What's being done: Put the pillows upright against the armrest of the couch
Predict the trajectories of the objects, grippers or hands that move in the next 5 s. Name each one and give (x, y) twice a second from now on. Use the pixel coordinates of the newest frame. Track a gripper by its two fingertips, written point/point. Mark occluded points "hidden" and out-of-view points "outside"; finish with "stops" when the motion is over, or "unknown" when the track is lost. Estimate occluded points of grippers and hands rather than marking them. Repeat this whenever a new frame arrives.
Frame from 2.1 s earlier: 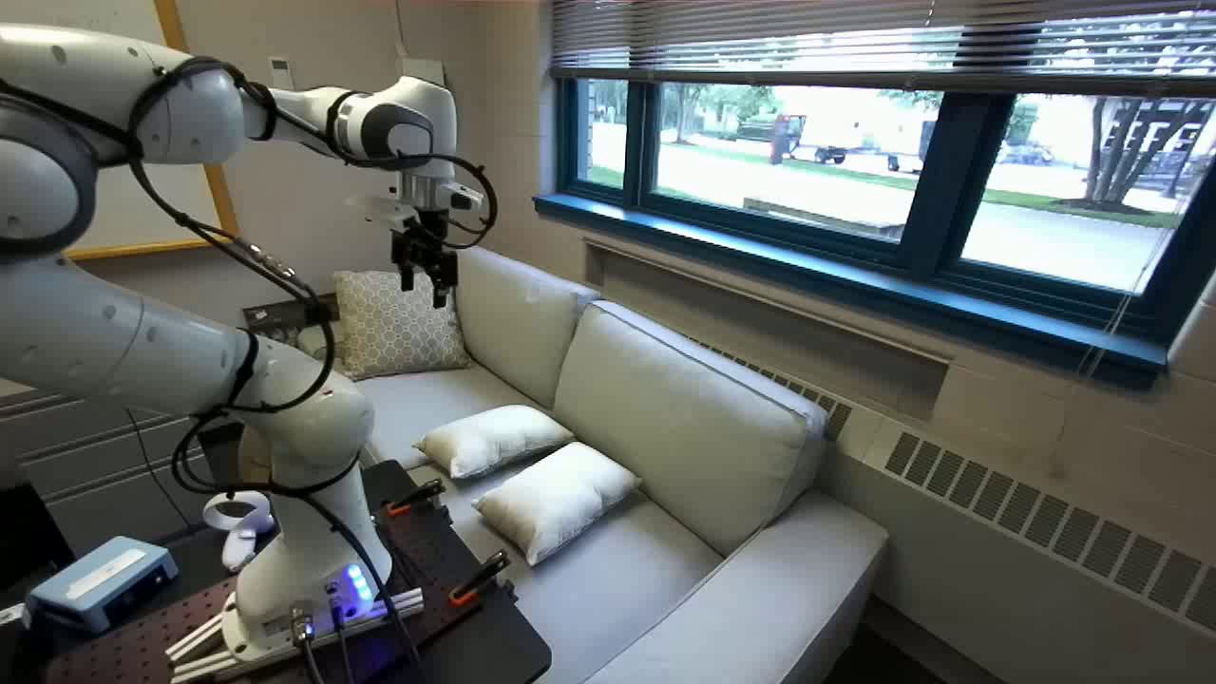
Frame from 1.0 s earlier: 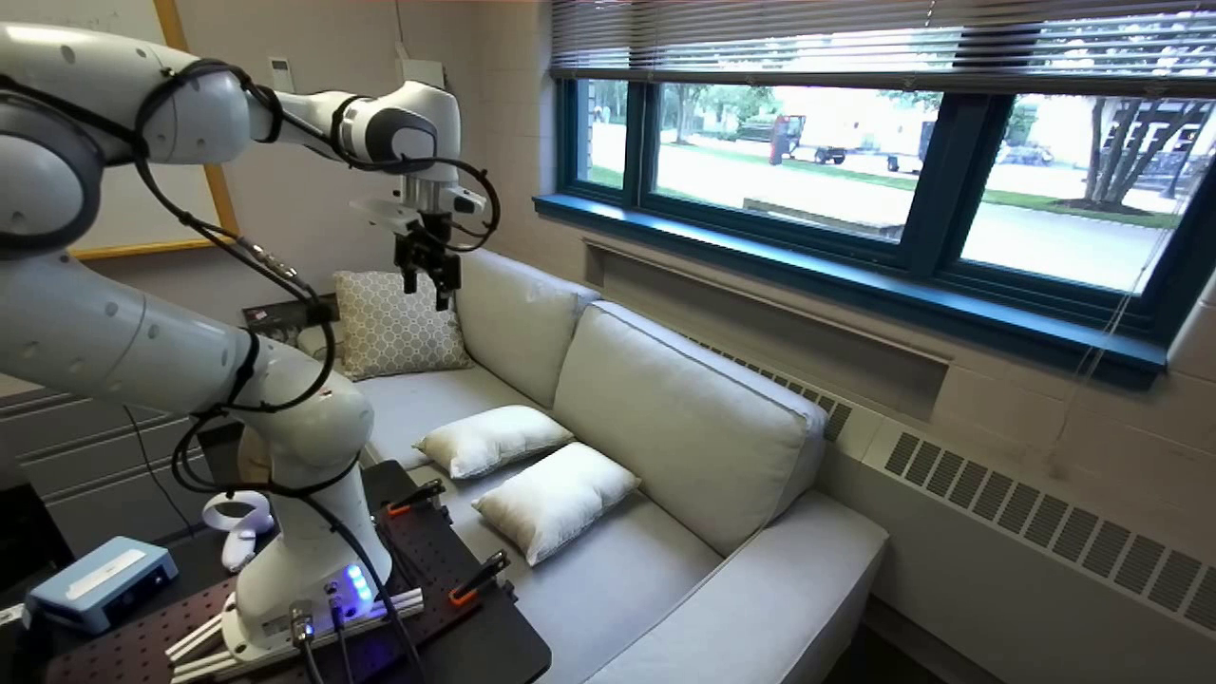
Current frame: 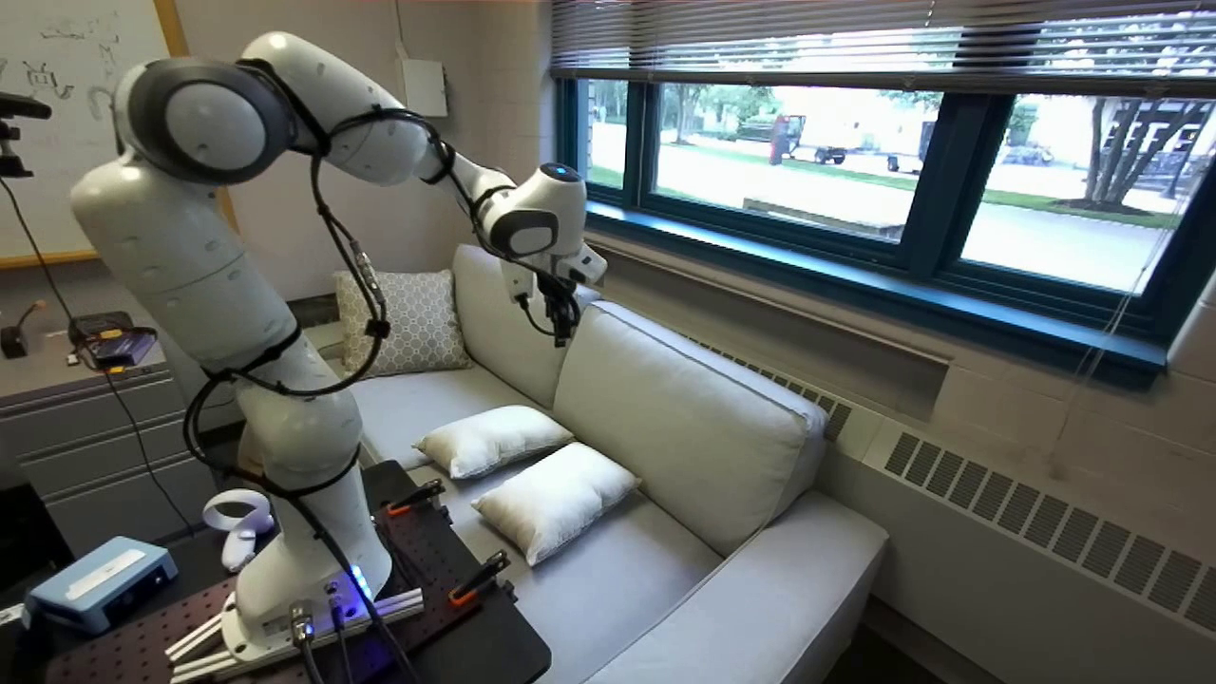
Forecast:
gripper: (559, 345)/(550, 318) (614, 385)/(612, 357) (625, 426)/(623, 402) (625, 429)/(623, 405) (637, 433)/(633, 408) (658, 455)/(648, 428) (643, 480)/(638, 449) (622, 500)/(618, 469) (593, 493)/(588, 463) (589, 495)/(582, 466) (585, 520)/(584, 489)

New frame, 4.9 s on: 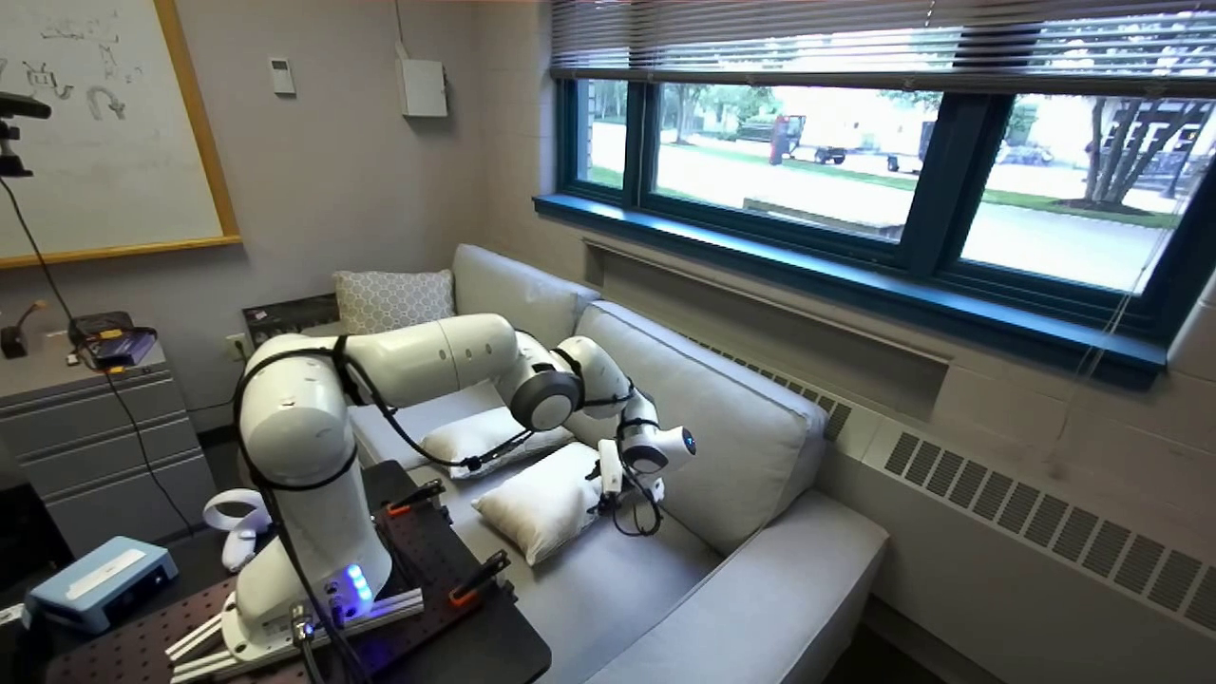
white checked pillow: (555, 500) (548, 496) (539, 487) (537, 483) (540, 485) (543, 486) (551, 484) (562, 485) (597, 511) (618, 524) (606, 502)
gripper: (589, 514)/(586, 484) (547, 533)/(550, 501) (513, 504)/(519, 472) (505, 490)/(507, 474) (517, 486)/(518, 483) (534, 485)/(534, 483) (538, 483)/(539, 481) (543, 466)/(544, 463) (578, 468)/(579, 465) (612, 475)/(613, 472) (627, 457)/(627, 454)

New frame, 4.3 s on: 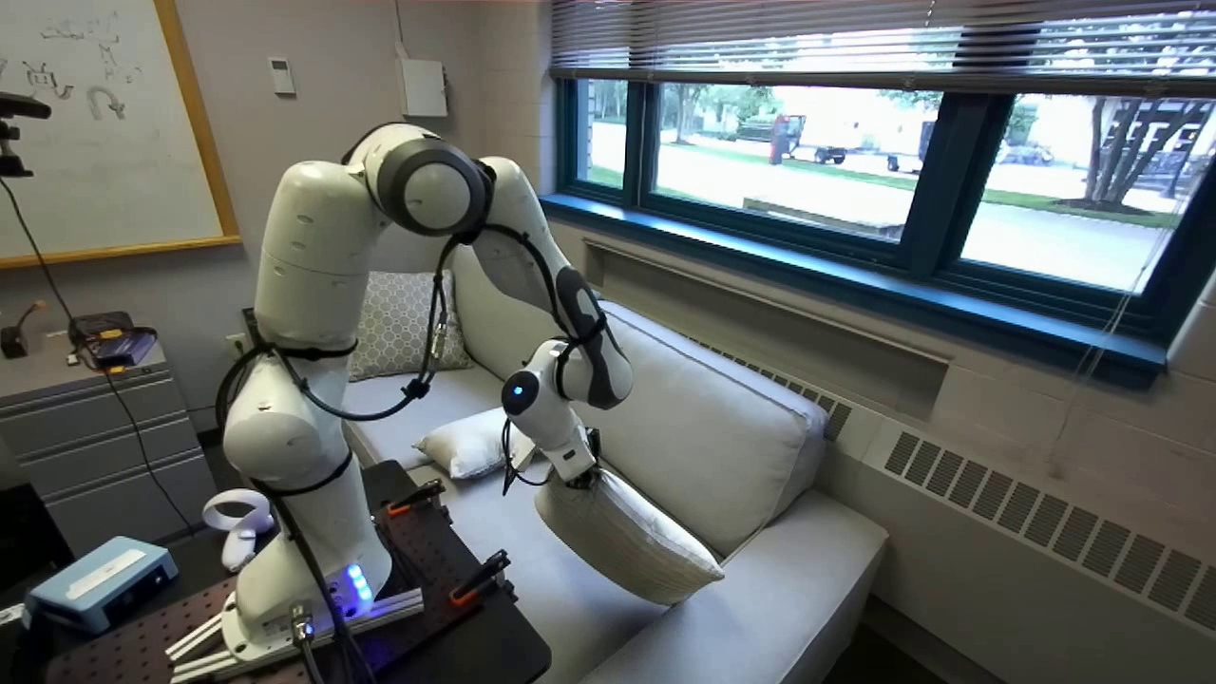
white checked pillow: (623, 534) (612, 512) (600, 490) (591, 471) (628, 493) (680, 492) (668, 506) (659, 548) (653, 571) stops
gripper: (596, 475)/(597, 471) (623, 469)/(624, 466) (616, 437)/(616, 434) (584, 432)/(582, 430) (627, 456)/(626, 454) (663, 444)/(662, 441) (657, 461)/(656, 459) (637, 529)/(636, 526) (616, 585)/(616, 581) (617, 596)/(618, 576) (620, 579)/(624, 540)

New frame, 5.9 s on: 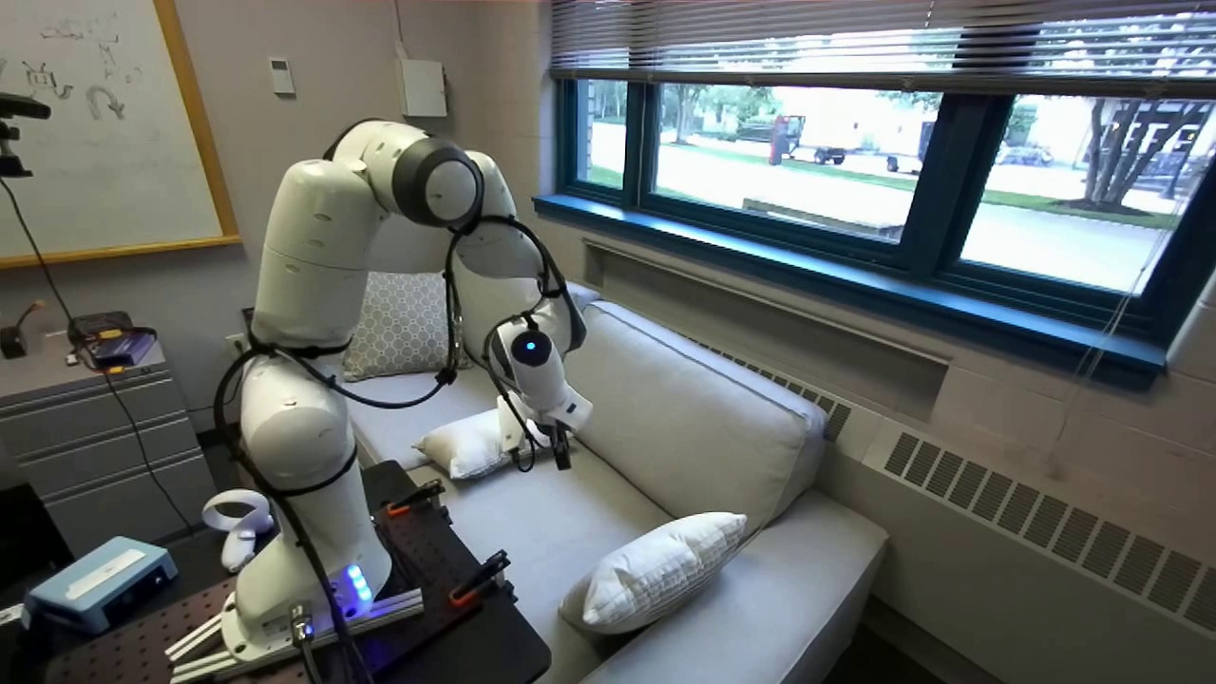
gripper: (567, 467)/(560, 435) (500, 434)/(486, 407) (482, 445)/(468, 419) (484, 445)/(470, 419) (491, 464)/(477, 437) (511, 442)/(498, 417) (535, 410)/(522, 388) (547, 407)/(536, 385) (519, 424)/(509, 401) (501, 429)/(493, 407) (503, 441)/(499, 419)

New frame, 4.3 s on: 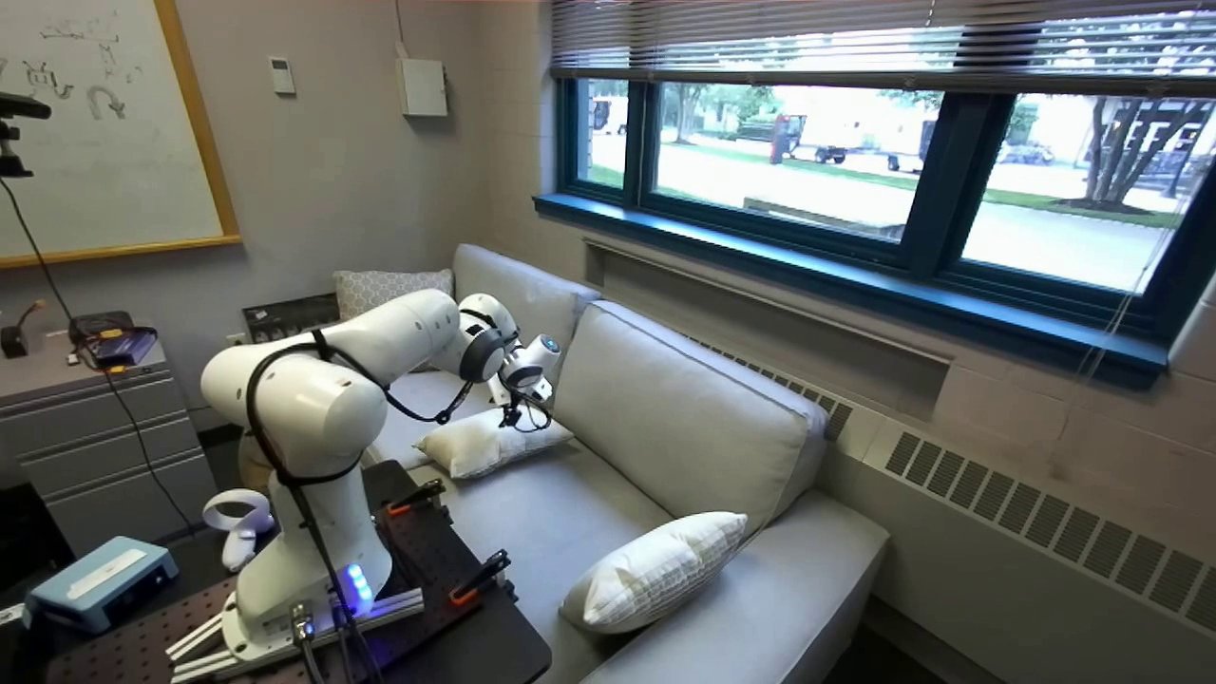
gripper: (502, 427)/(493, 405) (503, 440)/(498, 418) (496, 440)/(493, 418) (492, 460)/(491, 439) (490, 468)/(490, 454) (490, 449)/(490, 449) (490, 431)/(490, 429) (486, 434)/(483, 420) (512, 455)/(503, 432) (501, 457)/(496, 432) (482, 456)/(481, 430)

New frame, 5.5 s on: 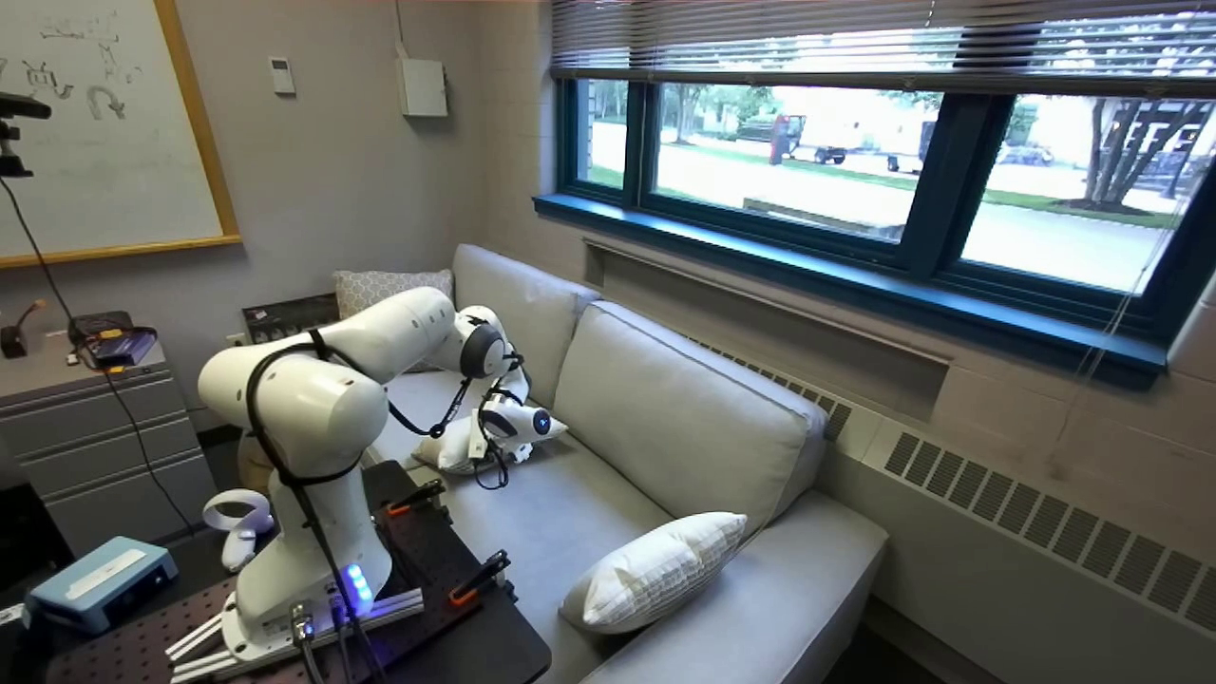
small white pillow: (484, 439) (486, 439) (494, 435) (505, 427) (510, 430) (512, 452) stops
gripper: (473, 457)/(474, 431) (470, 450)/(470, 439) (490, 437)/(490, 436) (515, 415)/(515, 414) (522, 410)/(521, 409) (535, 396)/(535, 395) (500, 391)/(497, 382) (495, 401)/(483, 379) (477, 420)/(462, 397) (460, 442)/(440, 427) (473, 473)/(448, 469)

